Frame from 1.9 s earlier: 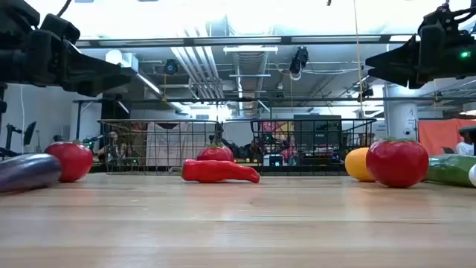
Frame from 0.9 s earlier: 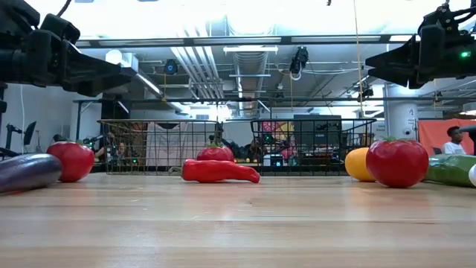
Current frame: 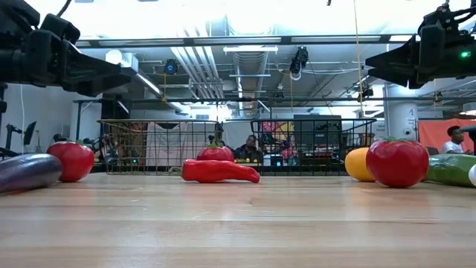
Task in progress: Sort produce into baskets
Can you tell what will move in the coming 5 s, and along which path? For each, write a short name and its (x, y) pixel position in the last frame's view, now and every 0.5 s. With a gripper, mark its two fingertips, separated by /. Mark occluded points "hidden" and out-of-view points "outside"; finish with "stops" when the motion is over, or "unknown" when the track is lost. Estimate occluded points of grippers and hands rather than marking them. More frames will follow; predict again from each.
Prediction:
robot's left gripper: (130, 79)/(120, 71) (130, 79)/(120, 72) (130, 79)/(120, 72) (130, 70)/(120, 50) (127, 44)/(114, 11) (127, 41)/(112, 7) (130, 14)/outside (162, 40)/(153, 18) (172, 51)/(166, 24) (179, 50)/(175, 21) (180, 53)/(176, 24)
robot's right gripper: (365, 70)/(366, 77) (365, 70)/(366, 77) (365, 70)/(366, 77) (367, 64)/(365, 85) (368, 42)/(357, 70) (361, 47)/(353, 68) (358, 68)/(360, 92) (389, 76)/(379, 93) (414, 108)/(397, 111) (419, 141)/(403, 140) (411, 151)/(397, 150)

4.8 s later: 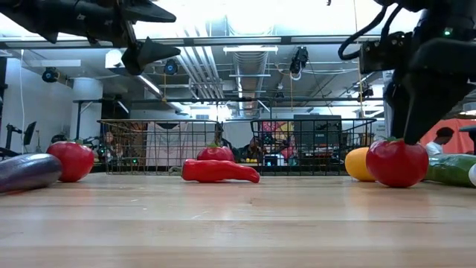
large red tomato: (397, 163) (397, 163) (396, 163) (342, 109) (324, 109) (316, 122) (307, 135) (306, 144) (305, 151) (301, 154) (298, 155)
robot's right gripper: (410, 142)/(396, 143) (401, 159)/(391, 156) (400, 159)/(392, 158) (357, 110)/(355, 122) (273, 49)/(285, 61) (293, 107)/(308, 110) (301, 135)/(311, 135) (300, 144)/(314, 143) (298, 150)/(313, 150) (295, 153)/(311, 153) (290, 153)/(306, 153)

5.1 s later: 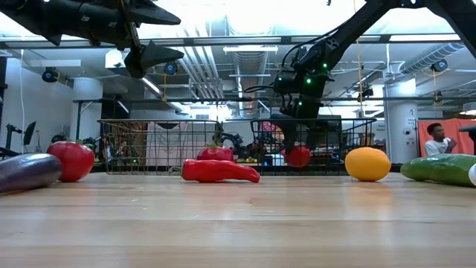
large red tomato: (297, 155) (303, 157) (311, 158) (316, 159) (312, 160) stops
robot's left gripper: (182, 53)/(179, 24) (182, 53)/(179, 24) (182, 53)/(179, 24) (182, 53)/(179, 24) (183, 53)/(179, 24) (183, 53)/(179, 24) (183, 53)/(179, 24) (183, 53)/(179, 24) (184, 58)/(181, 28) (171, 82)/(176, 48) (76, 110)/(98, 94)
robot's right gripper: (290, 153)/(306, 153) (297, 156)/(311, 155) (309, 158)/(322, 155) (314, 159)/(322, 155) (311, 158)/(316, 156) (307, 158)/(311, 157) (306, 158)/(311, 156) (296, 138)/(306, 138) (276, 67)/(285, 75) (278, 41)/(287, 53) (279, 51)/(287, 62)

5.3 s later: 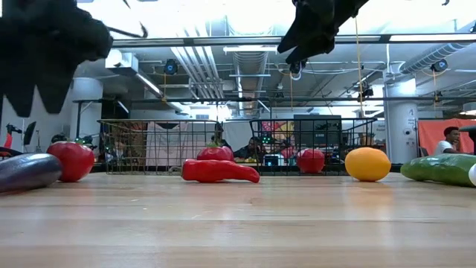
purple eggplant: (19, 173) (20, 173) (23, 173) (28, 173) (45, 157) (89, 96) (144, 36) (169, 71) (169, 109) (170, 127) (171, 136)
robot's left gripper: (22, 116)/(49, 115) (20, 139)/(47, 145) (17, 167)/(45, 177) (20, 175)/(42, 185) (22, 176)/(33, 180) (91, 84)/(95, 78) (150, 37)/(152, 35) (170, 76)/(166, 78) (170, 115)/(164, 116) (171, 128)/(166, 129) (171, 137)/(166, 138)
robot's right gripper: (279, 51)/(287, 62) (279, 51)/(287, 62) (279, 51)/(287, 62) (280, 52)/(287, 62) (280, 52)/(287, 62) (281, 56)/(288, 66) (281, 57)/(289, 67) (281, 57)/(289, 68) (283, 61)/(291, 71) (285, 66)/(293, 76) (285, 66)/(293, 76)

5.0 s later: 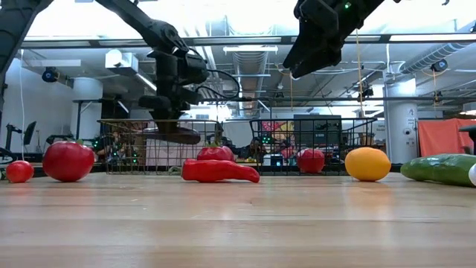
purple eggplant: (171, 136) (170, 141) (170, 143) (165, 157) (161, 165) stops
robot's left gripper: (171, 137)/(166, 138) (171, 143)/(166, 144) (173, 142)/(169, 144) (174, 140)/(169, 143) (174, 133)/(170, 136) (190, 92)/(192, 90) (211, 68)/(211, 61) (246, 38)/(245, 23) (257, 71)/(256, 57) (265, 41)/(260, 26) (240, 51)/(232, 33)
robot's right gripper: (285, 66)/(293, 76) (285, 66)/(293, 76) (285, 66)/(293, 76) (283, 63)/(291, 74) (283, 63)/(291, 74) (282, 63)/(291, 74) (282, 58)/(291, 71) (278, 54)/(289, 68) (284, 62)/(295, 79) (304, 74)/(319, 95) (330, 71)/(353, 100)

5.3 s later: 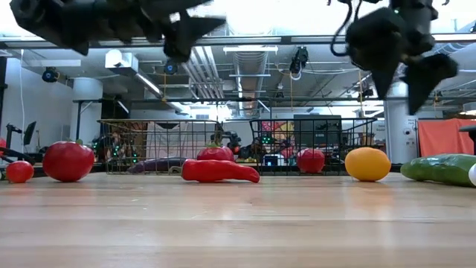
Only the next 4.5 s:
green cucumber: (445, 170) (445, 170) (445, 170) (445, 170) (444, 170) (441, 161) (380, 103) (311, 83) (277, 69) (263, 73)
robot's left gripper: (221, 16)/outside (182, 0)/outside (174, 4)/outside (175, 7)/outside (175, 8)/outside (176, 10)/outside (178, 18)/outside (199, 57)/(196, 42) (213, 42)/(208, 25) (214, 33)/(211, 15)
robot's right gripper: (385, 98)/(415, 112) (426, 110)/(456, 111) (443, 128)/(472, 124) (443, 162)/(473, 158) (440, 168)/(466, 166) (440, 164)/(459, 161) (374, 94)/(388, 96) (299, 74)/(308, 80) (272, 62)/(277, 72) (258, 71)/(264, 78)

